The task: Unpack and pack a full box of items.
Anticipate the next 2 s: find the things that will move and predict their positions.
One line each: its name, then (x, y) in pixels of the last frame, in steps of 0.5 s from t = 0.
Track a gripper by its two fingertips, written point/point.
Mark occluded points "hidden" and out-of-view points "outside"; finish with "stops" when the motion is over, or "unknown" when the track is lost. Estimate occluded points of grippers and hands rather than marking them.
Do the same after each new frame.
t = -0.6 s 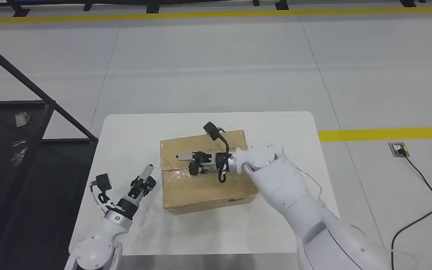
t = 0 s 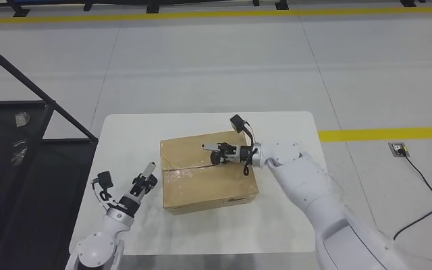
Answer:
brown cardboard box: (207, 173) (217, 170) stops
robot's left gripper: (150, 177)/(152, 164) (150, 176)/(152, 163) (150, 175)/(152, 163) (149, 175)/(150, 162) (143, 174)/(143, 160)
robot's right gripper: (204, 146)/(214, 158) (219, 142)/(225, 153) (235, 143)/(237, 153) (251, 137)/(255, 154) (269, 134)/(269, 152)

